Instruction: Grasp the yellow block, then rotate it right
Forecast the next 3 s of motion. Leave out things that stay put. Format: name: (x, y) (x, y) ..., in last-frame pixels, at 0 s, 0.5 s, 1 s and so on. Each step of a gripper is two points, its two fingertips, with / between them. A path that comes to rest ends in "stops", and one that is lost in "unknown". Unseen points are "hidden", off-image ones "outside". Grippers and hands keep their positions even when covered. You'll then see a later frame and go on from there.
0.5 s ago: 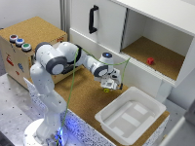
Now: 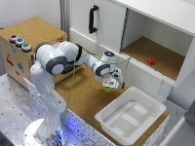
yellow block: (108, 90) (109, 89) (110, 88) (110, 88) (111, 88) (112, 90) (112, 93)
gripper: (111, 85)/(107, 85) (112, 83)/(109, 83) (113, 85)/(111, 83) (113, 89)/(113, 86) (111, 88)/(113, 85) (112, 90)/(114, 88) (111, 93)/(117, 87)

